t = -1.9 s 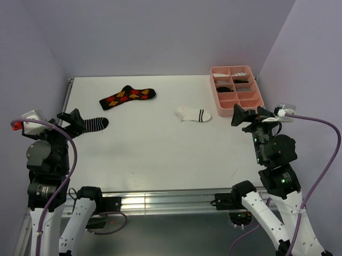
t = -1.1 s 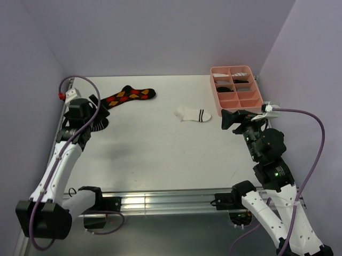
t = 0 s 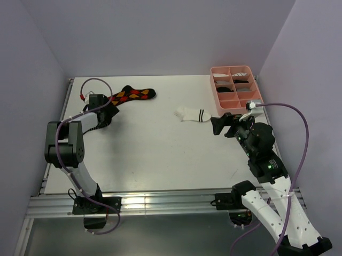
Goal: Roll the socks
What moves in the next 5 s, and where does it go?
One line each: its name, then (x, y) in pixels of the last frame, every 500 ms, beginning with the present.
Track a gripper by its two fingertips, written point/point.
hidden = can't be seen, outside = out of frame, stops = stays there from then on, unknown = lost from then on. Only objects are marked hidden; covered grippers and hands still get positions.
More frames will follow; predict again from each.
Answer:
black sock with white stripes: (93, 125) (134, 124) (145, 127) (146, 128) (145, 133) (144, 137) (146, 134) (139, 132) stops
robot's left gripper: (105, 122)/(117, 112) (146, 126)/(159, 117) (138, 104)/(152, 102) (135, 121)/(148, 118) (130, 140)/(143, 132) (146, 129)/(160, 128) (154, 130)/(167, 130) (144, 122)/(156, 117) (132, 115)/(145, 108) (128, 137)/(141, 131) (134, 140)/(145, 133)
robot's right gripper: (212, 117)/(229, 116) (212, 117)/(230, 116) (209, 119)/(227, 117) (209, 120)/(226, 118) (207, 121)/(223, 118) (205, 121)/(221, 119) (207, 122)/(223, 119) (206, 122)/(222, 120) (203, 123)/(218, 121) (200, 123)/(214, 121) (200, 126)/(214, 124)

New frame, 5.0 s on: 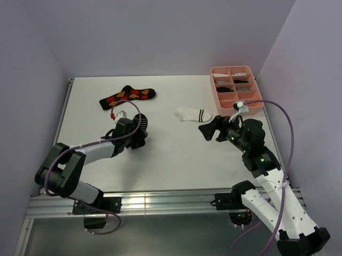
black sock with white stripes: (138, 131) (145, 135) (145, 137) (149, 134) (153, 135) (153, 135) (153, 135) (153, 135) (154, 136) (155, 136) (155, 138)
robot's left gripper: (136, 140)/(147, 134) (142, 138)/(155, 132) (143, 127)/(157, 124) (151, 127)/(164, 126) (151, 120)/(166, 119) (109, 121)/(126, 114) (97, 137)/(114, 129) (94, 137)/(111, 129) (94, 136)/(111, 128) (99, 135)/(115, 128) (111, 140)/(125, 134)
robot's right gripper: (199, 126)/(213, 124) (192, 126)/(206, 124) (185, 127)/(199, 124) (190, 130)/(205, 127) (185, 135)/(200, 130) (160, 149)/(170, 138) (154, 156)/(159, 144) (151, 155)/(155, 147) (150, 151)/(154, 143) (153, 150)/(153, 150) (153, 153)/(153, 153)

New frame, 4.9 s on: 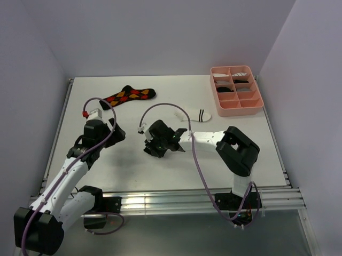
black sock with white stripes: (155, 138) (154, 140) (155, 140) (156, 139) (158, 139) (161, 138) (165, 138) (167, 139) stops
robot's left gripper: (109, 139)/(124, 132) (120, 148)/(133, 141) (126, 153)/(137, 147) (130, 153)/(142, 149) (137, 143)/(147, 145) (148, 140)/(155, 145) (157, 140)/(163, 146) (162, 146)/(167, 152) (164, 147)/(168, 151) (168, 148)/(168, 148) (168, 150)/(168, 150)
robot's right gripper: (153, 154)/(153, 154) (151, 151)/(151, 151) (154, 150)/(154, 150) (156, 150)/(156, 150) (156, 151)/(156, 151) (163, 149)/(163, 149) (167, 150)/(167, 150) (168, 151)/(168, 151) (170, 150)/(170, 150) (172, 149)/(173, 149) (176, 141)/(176, 141)

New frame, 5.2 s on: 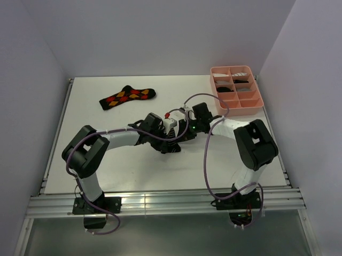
robot's left gripper: (168, 150)/(168, 150) (166, 148)/(166, 148) (169, 148)/(169, 148) (171, 147)/(171, 147) (171, 146)/(171, 146) (171, 146)/(171, 146) (166, 143)/(172, 141) (162, 140)/(170, 142) (171, 140)/(178, 144) (175, 142)/(180, 147) (176, 144)/(180, 148)
robot's right gripper: (176, 141)/(177, 141) (180, 145)/(185, 144) (178, 145)/(182, 146) (175, 146)/(179, 147) (174, 143)/(178, 145) (174, 143)/(175, 143) (177, 139)/(177, 139) (179, 136)/(179, 136) (180, 141)/(180, 141) stops

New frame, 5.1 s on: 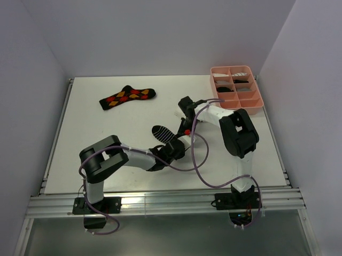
black sock with white stripes: (167, 136) (167, 136) (167, 138) (168, 139) (168, 140) (166, 141) stops
robot's left gripper: (176, 143)/(180, 147) (177, 145)/(177, 145) (178, 146)/(178, 146) (177, 147)/(177, 147) (178, 147)/(178, 147) (176, 147)/(176, 147) (174, 147)/(174, 147) (173, 147)/(173, 147) (166, 145)/(171, 144) (167, 142)/(174, 144) (170, 149)/(177, 152)
robot's right gripper: (180, 144)/(180, 144) (179, 143)/(179, 143) (178, 139)/(182, 141) (188, 130)/(196, 135) (190, 141)/(195, 146) (181, 142)/(186, 147) (176, 141)/(180, 144) (177, 143)/(177, 143) (178, 140)/(178, 140) stops

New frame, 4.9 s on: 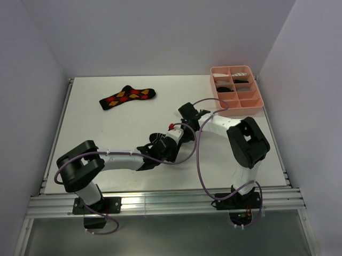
black sock with white stripes: (165, 142) (165, 143) (164, 144) (163, 144) (161, 144) (156, 143) (151, 144) (149, 145) (149, 144) (155, 142) (159, 142)
robot's left gripper: (170, 148)/(177, 152) (173, 147)/(179, 151) (171, 150)/(176, 154) (171, 150)/(175, 152) (171, 150)/(171, 150) (164, 148)/(164, 148) (160, 149)/(160, 149) (159, 150)/(159, 150) (158, 150)/(158, 150) (155, 145)/(161, 144) (163, 145)/(170, 147)
robot's right gripper: (180, 142)/(180, 142) (179, 143)/(179, 143) (178, 143)/(178, 143) (177, 143)/(177, 143) (175, 142)/(175, 142) (172, 132)/(178, 135) (167, 134)/(173, 137) (161, 141)/(167, 144) (163, 144)/(163, 144) (168, 139)/(168, 139) (170, 142)/(170, 142)

